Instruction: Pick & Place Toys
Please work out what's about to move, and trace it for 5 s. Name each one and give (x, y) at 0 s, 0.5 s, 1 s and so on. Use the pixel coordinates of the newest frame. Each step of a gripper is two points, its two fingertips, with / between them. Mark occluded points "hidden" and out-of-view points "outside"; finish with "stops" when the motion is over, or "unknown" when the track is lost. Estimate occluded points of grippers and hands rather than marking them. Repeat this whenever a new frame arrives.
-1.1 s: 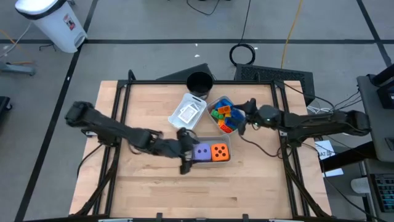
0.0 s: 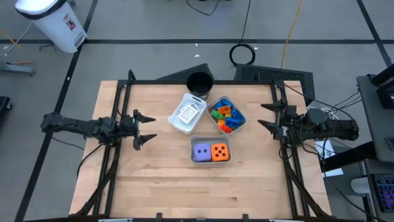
robot's right gripper: (258, 120)/(260, 106) (253, 124)/(255, 111) (247, 128)/(250, 115) stops

